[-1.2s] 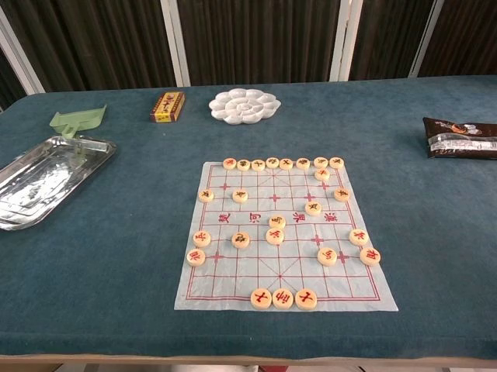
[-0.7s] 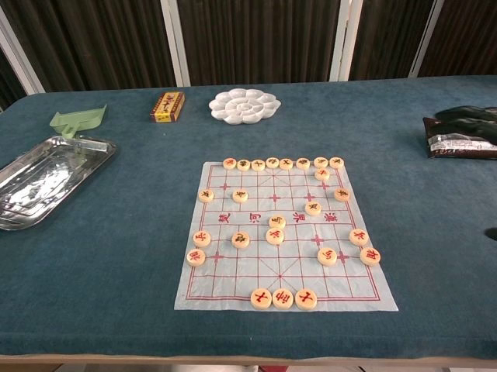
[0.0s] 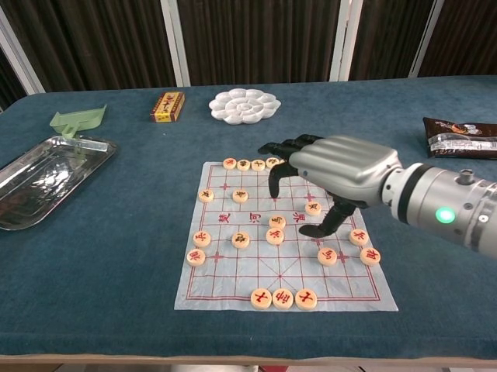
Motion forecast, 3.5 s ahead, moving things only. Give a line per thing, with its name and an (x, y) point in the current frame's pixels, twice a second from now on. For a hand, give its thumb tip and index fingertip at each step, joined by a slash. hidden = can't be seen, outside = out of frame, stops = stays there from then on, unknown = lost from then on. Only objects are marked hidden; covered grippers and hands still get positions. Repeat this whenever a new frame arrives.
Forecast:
round wooden xiangqi piece with red character: (274, 236) (274, 236) (274, 237) (276, 238) (276, 236) (281, 215) stops
five-fingered robot hand: (300, 229)/(274, 197) (286, 237)/(268, 221) (285, 242)/(270, 228) (283, 246)/(270, 231) (282, 243)/(271, 228) (286, 222)/(277, 208) (285, 225)/(269, 204) (395, 209)/(377, 151)

